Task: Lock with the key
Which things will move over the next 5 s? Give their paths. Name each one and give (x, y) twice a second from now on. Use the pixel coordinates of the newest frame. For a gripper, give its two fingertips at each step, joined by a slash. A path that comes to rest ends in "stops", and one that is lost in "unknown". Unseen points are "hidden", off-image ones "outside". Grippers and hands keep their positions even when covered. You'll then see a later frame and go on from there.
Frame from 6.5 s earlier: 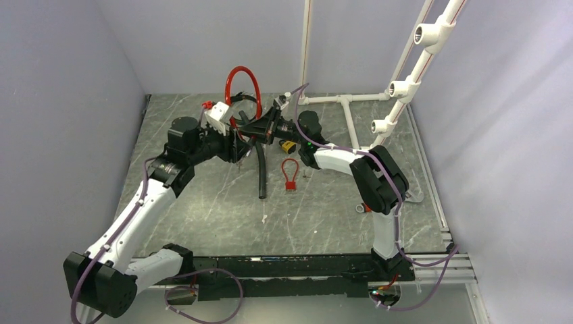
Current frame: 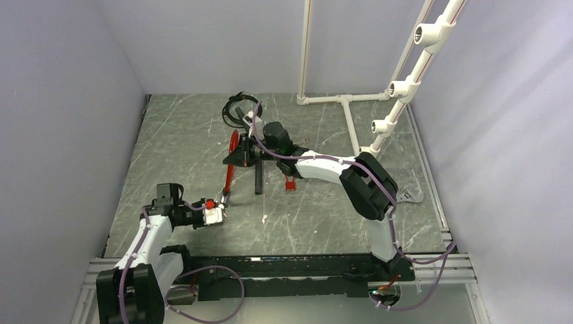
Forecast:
robot's left gripper: (220, 208)/(221, 216) (223, 202)/(223, 206) (218, 188)/(219, 199) (216, 197)/(219, 208) (211, 193)/(218, 204) (217, 198)/(222, 209) (216, 198)/(219, 202) (212, 198)/(212, 198) (218, 189)/(225, 199) (216, 192)/(222, 200) (215, 194)/(217, 196)

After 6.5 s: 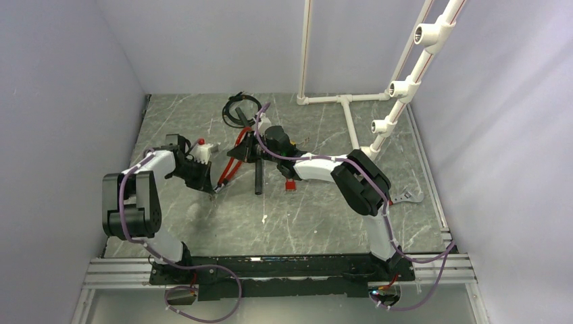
red cable lock with keys: (233, 161) (231, 160) (230, 159) (229, 158) (228, 157) (226, 156) (225, 155) (224, 154) (222, 153) stops
robot's left gripper: (212, 191)/(212, 191) (202, 183)/(210, 184) (202, 185)/(212, 191) (197, 190)/(202, 194) (198, 187)/(199, 187) (204, 186)/(204, 186) (202, 184)/(202, 184) (201, 182)/(201, 182) (198, 180)/(198, 180) (201, 179)/(202, 179) (202, 176)/(202, 176)
robot's right gripper: (229, 155)/(230, 155) (230, 154)/(231, 154) (233, 162)/(234, 162) (233, 165)/(234, 165) (232, 165)/(234, 165) (232, 164)/(244, 164) (243, 166)/(256, 160) (235, 179)/(239, 155) (218, 185)/(214, 162) (211, 187)/(204, 168) (225, 191)/(222, 173)

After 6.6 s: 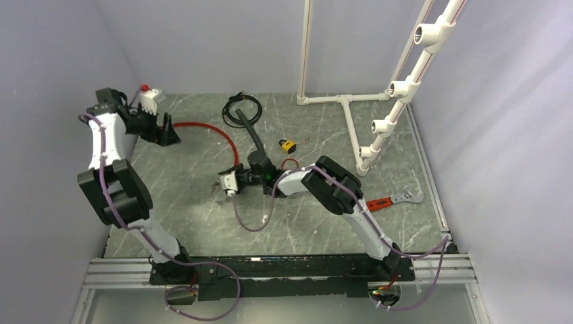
red cable lock with keys: (216, 148) (220, 150) (225, 153) (227, 151) (229, 150) (232, 153) (236, 154) (236, 159) (235, 164) (235, 156) (226, 147)
robot's left gripper: (164, 133)/(180, 141) (153, 133)/(168, 142) (171, 120)/(180, 133) (180, 140)/(180, 140) (184, 118)/(184, 118) (170, 109)/(188, 112) (192, 125)/(201, 139) (199, 131)/(203, 142) (194, 168)/(195, 169) (204, 145)/(206, 144) (215, 133)/(215, 133)
robot's right gripper: (220, 181)/(218, 175) (229, 187)/(227, 181) (236, 190)/(233, 185) (236, 181)/(234, 176) (235, 168)/(235, 163) (242, 178)/(242, 173) (245, 185)/(245, 180) (247, 185)/(246, 180) (246, 184)/(246, 179) (243, 167)/(243, 162) (237, 159)/(238, 154)

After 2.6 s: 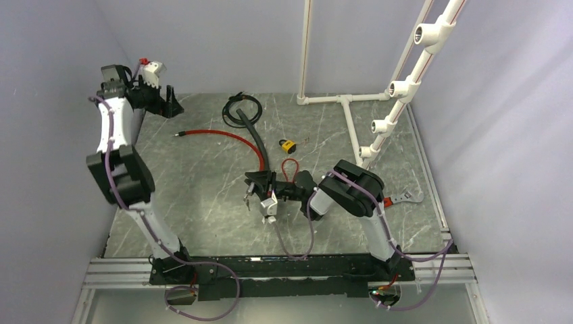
red cable lock with keys: (233, 153) (236, 155) (236, 160) (235, 165) (233, 154) (225, 145) (233, 141) (244, 139) (243, 137) (248, 138) (257, 142)
robot's left gripper: (165, 103)/(183, 110) (199, 122)/(206, 137) (198, 135)/(200, 143) (196, 169)/(197, 170) (205, 136)/(206, 136) (213, 135)/(213, 135) (159, 130)/(171, 120) (187, 178)/(189, 157) (210, 178)/(211, 156) (217, 162)/(217, 146) (218, 165)/(220, 147)
robot's right gripper: (244, 181)/(244, 176) (245, 186)/(245, 180) (247, 185)/(247, 180) (246, 183)/(246, 177) (242, 164)/(243, 159) (240, 159)/(242, 153) (236, 102)/(240, 95) (243, 112)/(247, 110) (241, 93)/(245, 94) (248, 99)/(252, 101) (259, 103)/(262, 105)

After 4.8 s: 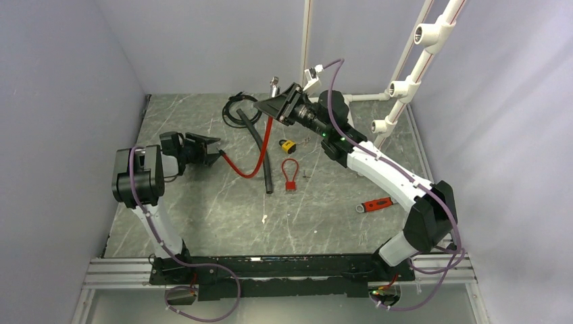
red cable lock with keys: (256, 142) (258, 142) (254, 146) (258, 158) (264, 171) (260, 171) (258, 172) (257, 174) (256, 176) stops
robot's left gripper: (219, 154)/(220, 140) (230, 173)/(234, 154) (230, 150)/(230, 150) (237, 120)/(238, 121) (256, 157)/(256, 159) (253, 156)/(253, 158) (251, 154)/(252, 156) (249, 157)/(249, 159) (250, 156)/(250, 158) (248, 160)/(248, 162) (247, 159)/(247, 162)
robot's right gripper: (256, 104)/(259, 106) (259, 102)/(262, 105) (268, 118)/(271, 119) (275, 134)/(275, 131) (275, 151)/(272, 148) (276, 162)/(273, 158) (274, 165)/(271, 162) stops

